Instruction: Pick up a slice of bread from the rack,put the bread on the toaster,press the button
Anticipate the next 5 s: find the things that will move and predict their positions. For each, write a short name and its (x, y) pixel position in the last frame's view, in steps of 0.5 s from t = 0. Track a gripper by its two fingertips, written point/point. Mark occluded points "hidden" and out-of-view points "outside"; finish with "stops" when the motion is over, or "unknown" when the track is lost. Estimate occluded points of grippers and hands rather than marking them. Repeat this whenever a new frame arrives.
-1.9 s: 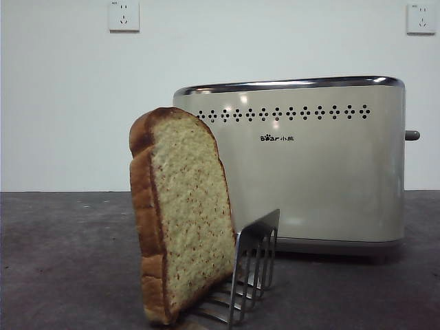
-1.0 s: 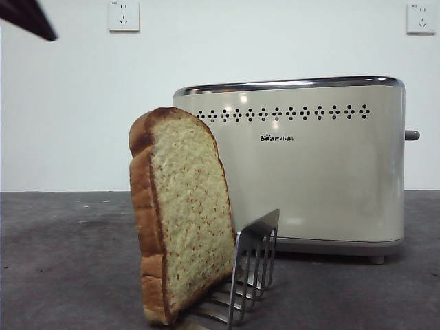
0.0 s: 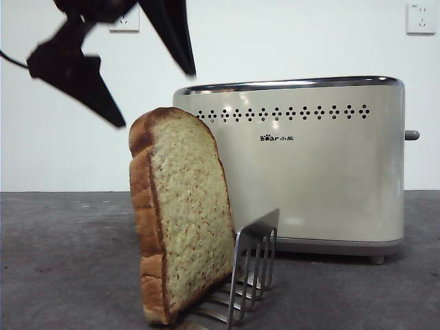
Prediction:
slice of bread: (183, 213) (183, 213) (183, 213) (186, 214) (187, 214) (188, 205) (178, 165) (188, 71) (221, 10) (259, 9) (278, 23)
left gripper: (122, 125)/(192, 74) (140, 171)/(218, 131) (161, 156)/(202, 147) (173, 145)/(196, 144) (178, 140)/(194, 141) (180, 132)/(196, 134) (176, 95)/(189, 96) outside outside outside outside

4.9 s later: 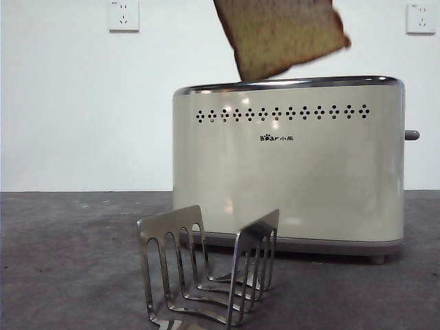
slice of bread: (278, 19) (275, 40) (278, 65) (284, 89) (287, 95) (289, 91) (289, 91) (289, 98) (289, 108) (289, 124) (289, 134)
grey toaster lever: (412, 135) (412, 135) (412, 135) (411, 138) (412, 137) (412, 135) (412, 135) (412, 142) (412, 152) (412, 171) (411, 184)
left gripper: outside (268, 11)/(270, 8) (276, 35)/(278, 33) (285, 61)/(287, 58) (284, 74)/(289, 65) outside outside outside outside outside outside
right gripper: outside outside outside outside outside outside (404, 113)/(401, 111) (403, 127)/(400, 125) (405, 144)/(402, 142) (405, 163)/(403, 161) (401, 176)/(398, 174)

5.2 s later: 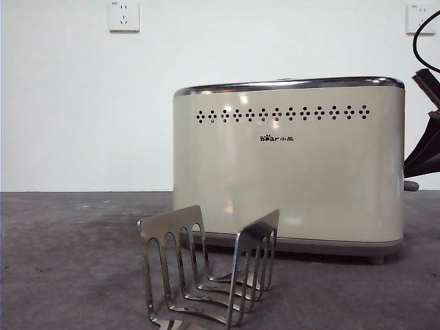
slice of bread: (289, 136) (289, 136) (289, 135) (289, 97) stops
grey toaster lever: (410, 186) (411, 187) (411, 183) (412, 141) stops
right gripper: (399, 178)/(397, 176) (399, 179)/(397, 177) (402, 175)/(399, 172) (411, 105)/(409, 102) outside outside outside outside outside outside outside

